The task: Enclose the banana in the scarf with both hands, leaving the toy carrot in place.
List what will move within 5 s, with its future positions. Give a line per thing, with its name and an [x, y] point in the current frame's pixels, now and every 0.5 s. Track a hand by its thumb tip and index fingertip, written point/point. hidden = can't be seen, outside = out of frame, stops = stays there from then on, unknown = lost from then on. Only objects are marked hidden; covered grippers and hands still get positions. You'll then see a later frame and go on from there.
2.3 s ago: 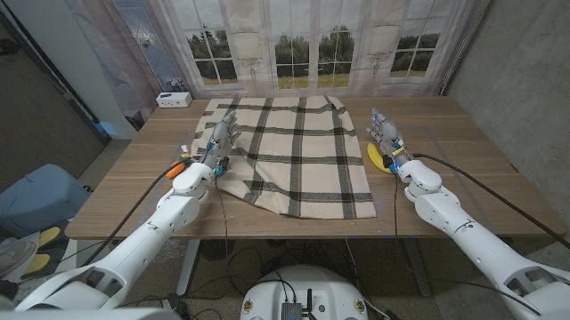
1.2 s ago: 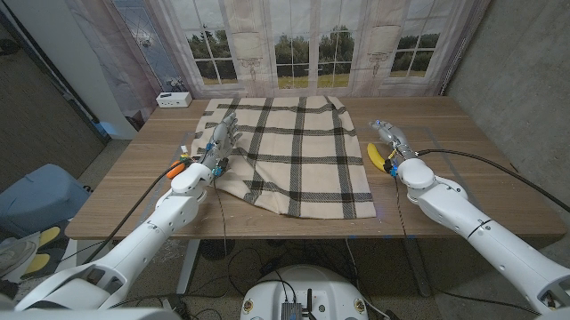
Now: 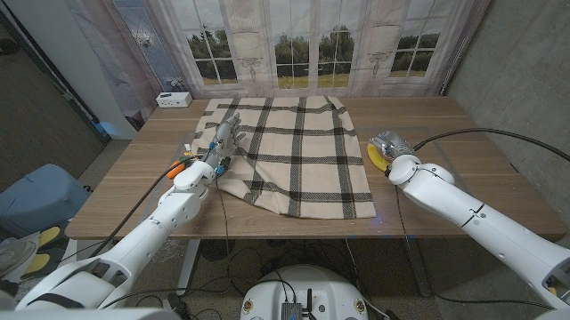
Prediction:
yellow banana: [377, 159] [377, 159] [377, 159] [376, 158] [375, 155] [372, 150] [366, 140] [356, 132] [344, 125] [331, 122] [320, 120]
left robot hand: [245, 135]/[239, 114] [245, 135]/[239, 115] [245, 136]/[239, 115] [244, 136]/[238, 115] [244, 136]/[238, 115] [244, 136]/[238, 114] [243, 136]/[236, 115] [239, 138]/[233, 116] [235, 140]/[228, 119] [230, 142]/[224, 122] [228, 144]/[222, 123]
right robot hand: [375, 152]/[370, 140] [373, 156]/[374, 146] [371, 161]/[378, 151] [369, 162]/[378, 152] [367, 161]/[377, 150] [365, 159]/[375, 146] [361, 150]/[370, 137] [353, 141]/[362, 128] [342, 134]/[349, 121] [330, 130]/[337, 117] [320, 128]/[326, 116]

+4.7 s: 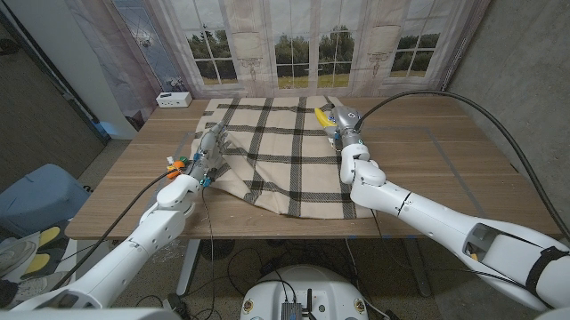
yellow banana: [327, 121] [316, 120] [304, 123] [292, 128] [285, 135] [284, 139] [287, 142] [290, 144] stops
left robot hand: [229, 143]/[223, 123] [227, 144]/[222, 124] [226, 145]/[221, 125] [225, 146]/[220, 125] [225, 147]/[221, 126] [224, 147]/[222, 126] [224, 146]/[224, 125] [224, 145]/[227, 125] [227, 142]/[232, 130] stops
right robot hand: [326, 129]/[333, 116] [315, 128]/[322, 116] [304, 131]/[309, 118] [293, 135]/[298, 123] [285, 140]/[290, 128] [284, 143]/[288, 132] [286, 145]/[290, 134] [288, 147]/[292, 136] [295, 148]/[298, 138] [303, 153]/[309, 142] [313, 159]/[318, 147]

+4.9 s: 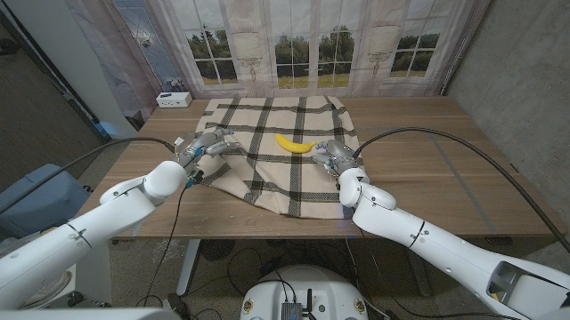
left robot hand: [240, 145]/[233, 132] [240, 152]/[235, 137] [237, 157]/[236, 140] [235, 159]/[237, 141] [238, 160]/[240, 142] [242, 160]/[243, 143] stops
right robot hand: [312, 157]/[316, 146] [318, 164]/[324, 153] [324, 172]/[330, 160] [328, 183]/[334, 169] [330, 195]/[337, 180] [331, 203]/[340, 189] [334, 205]/[344, 190] [341, 205]/[350, 190] [343, 206]/[350, 191] [338, 206]/[344, 192] [334, 201]/[339, 188]

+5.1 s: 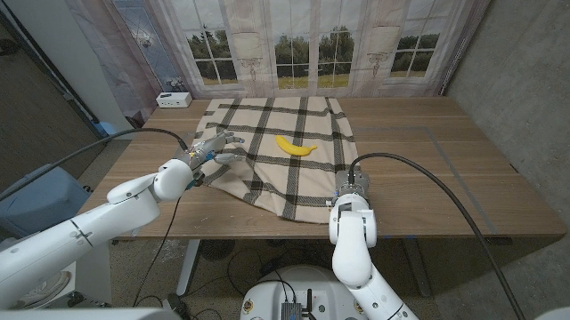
yellow banana: [294, 148] [293, 148] [293, 148] [293, 148] [292, 148] [292, 148] [293, 148] [297, 145] [305, 144] [311, 144] [315, 146]
beige plaid scarf: [282, 157] [280, 154] [277, 150] [275, 147] [273, 144] [272, 140] [273, 138] [277, 137] [284, 138] [289, 141] [293, 144]
left robot hand: [245, 157]/[244, 140] [245, 157]/[243, 140] [245, 159]/[240, 143] [243, 170]/[242, 152] [240, 180]/[243, 161] [236, 182]/[239, 164] [232, 171]/[234, 157] [234, 162]/[231, 145] [237, 158]/[236, 141] [242, 160]/[245, 143] [247, 164]/[251, 146]
right robot hand: [332, 199]/[338, 187] [330, 189]/[335, 180] [330, 176]/[335, 165] [334, 167]/[339, 156] [338, 157]/[343, 146] [339, 153]/[345, 141] [342, 150]/[347, 140] [353, 153]/[359, 142] [365, 159]/[372, 146] [377, 164]/[385, 151] [387, 168]/[395, 154]

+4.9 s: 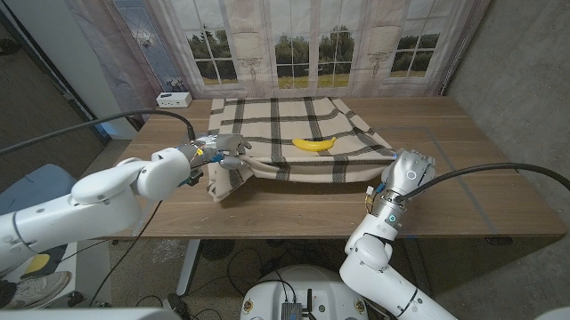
yellow banana: [314, 145] [316, 148] hidden hidden hidden hidden hidden [324, 149] [325, 149] [324, 148] hidden
beige plaid scarf: [293, 144] [295, 145] [288, 140] [280, 133] [279, 130] [289, 135] [301, 141] [310, 146] [311, 147] [301, 140] [283, 132]
left robot hand: [247, 164]/[251, 147] [249, 164]/[252, 144] [237, 154]/[239, 134] [227, 138]/[226, 119] [231, 133]/[233, 111] [247, 137]/[253, 113] [265, 144]/[275, 117] [281, 148]/[293, 121] [282, 150]/[295, 122] [264, 129]/[266, 101] [226, 108]/[223, 83]
right robot hand: [386, 169]/[395, 155] [390, 166]/[399, 152] [383, 156]/[391, 141] [372, 141]/[378, 126] [375, 135]/[382, 121] [388, 144]/[396, 129] [403, 157]/[411, 140] [415, 168]/[426, 151] [418, 169]/[428, 153] [395, 136]/[403, 120] [376, 108]/[382, 94]

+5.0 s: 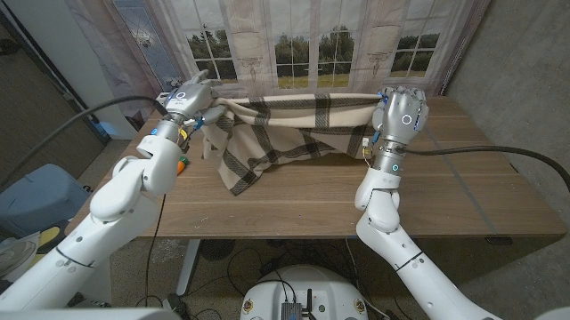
left robot hand: [226, 108]/[223, 83] [224, 95]/[219, 71] [229, 92]/[225, 69] [234, 91]/[229, 69] [236, 94]/[232, 74] [237, 99]/[233, 81] [239, 103]/[234, 89] [239, 105]/[233, 91] [240, 104]/[234, 90] [249, 110]/[242, 95] [257, 116]/[246, 100]
right robot hand: [376, 108]/[382, 94] [370, 97]/[376, 84] [365, 89]/[371, 75] [359, 83]/[363, 70] [348, 84]/[351, 72] [336, 90]/[338, 79] [325, 97]/[327, 86] [324, 100]/[329, 89] [330, 100]/[334, 88] [354, 115]/[362, 99] [349, 119]/[358, 99]

